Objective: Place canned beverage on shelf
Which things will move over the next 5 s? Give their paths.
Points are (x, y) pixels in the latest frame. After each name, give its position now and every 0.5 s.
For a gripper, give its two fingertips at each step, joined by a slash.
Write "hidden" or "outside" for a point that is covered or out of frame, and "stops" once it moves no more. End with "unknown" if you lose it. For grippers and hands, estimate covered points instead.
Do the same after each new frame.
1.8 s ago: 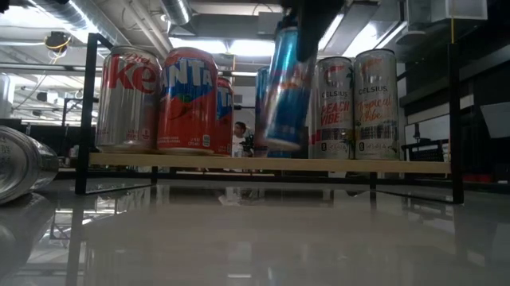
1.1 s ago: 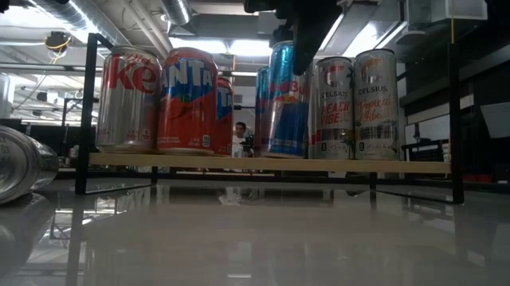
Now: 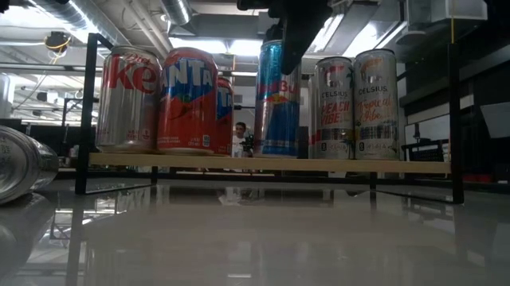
robot's right gripper: (285, 73)/(276, 86) (287, 72)/(275, 87) (289, 71)/(276, 89) (299, 48)/(285, 71) (332, 6)/(315, 37) outside outside outside stops

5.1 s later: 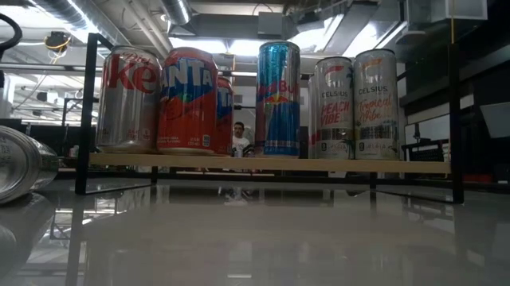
white Celsius Peach Vibe can: hidden hidden hidden hidden hidden hidden (21, 50) (24, 42) (36, 25) (46, 11) hidden
robot's left gripper: outside outside outside outside outside outside outside outside outside (15, 8)/outside outside

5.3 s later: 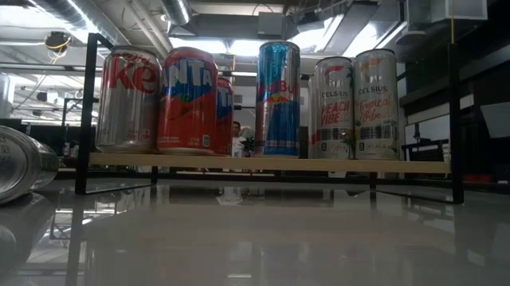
white Celsius Peach Vibe can: hidden (180, 5) (194, 6) (194, 6) (195, 6) (195, 6) (198, 7) (200, 8) stops

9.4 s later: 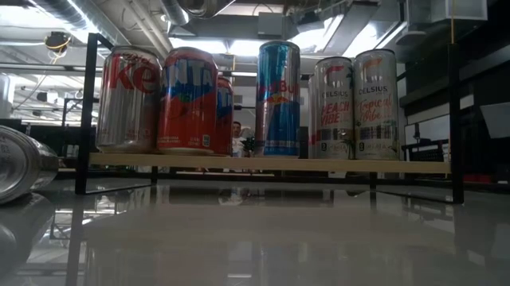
white Celsius Peach Vibe can: (206, 3) (206, 3) (206, 3) (207, 3) (209, 3) (218, 4) (254, 20) (305, 47) (356, 75) (349, 83) (343, 91)
robot's right gripper: outside outside outside outside outside outside outside outside/(362, 21) (357, 39)/(350, 57) (345, 63)/(339, 78) (337, 68)/(332, 84)

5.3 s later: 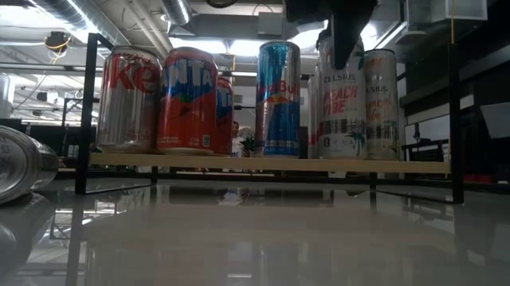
robot's left gripper: outside outside outside outside outside outside outside outside outside/(28, 68) outside/(53, 131) outside/(2, 165)
robot's right gripper: (337, 70)/(331, 87) (338, 68)/(331, 87) (341, 62)/(333, 87) (338, 59)/(330, 85) (337, 23)/(329, 57) outside outside outside outside outside outside

